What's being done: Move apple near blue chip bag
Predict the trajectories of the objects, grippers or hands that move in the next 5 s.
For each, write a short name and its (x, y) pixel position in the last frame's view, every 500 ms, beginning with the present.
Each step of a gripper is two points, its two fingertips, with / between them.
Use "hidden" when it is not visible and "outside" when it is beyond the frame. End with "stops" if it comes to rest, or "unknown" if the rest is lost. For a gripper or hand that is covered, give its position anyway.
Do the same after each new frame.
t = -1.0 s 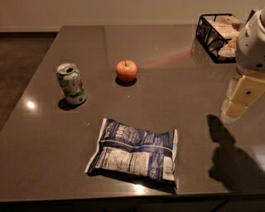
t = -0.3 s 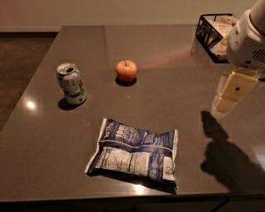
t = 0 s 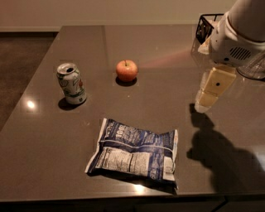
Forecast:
red apple: (127, 71) (127, 71) (127, 71) (127, 71) (127, 71) (127, 71) (127, 71) (128, 69) (132, 68) (137, 77) (142, 95)
robot gripper: (200, 110)/(199, 96) (176, 104)/(175, 91) (158, 98)/(159, 84) (144, 91)/(146, 76) (135, 87)/(138, 71) (129, 86)/(132, 70) (124, 85)/(127, 69) (124, 80)/(127, 68) (129, 79)/(130, 67) (136, 89)/(137, 75) (143, 109)/(143, 91)

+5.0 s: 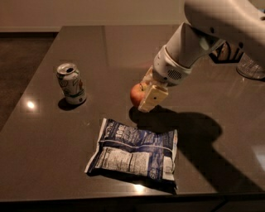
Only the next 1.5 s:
red apple: (142, 95) (146, 107) (146, 112) (145, 114)
robot gripper: (143, 109)/(143, 91) (148, 122)/(146, 101) (148, 128)/(147, 106) (149, 130)/(147, 108)

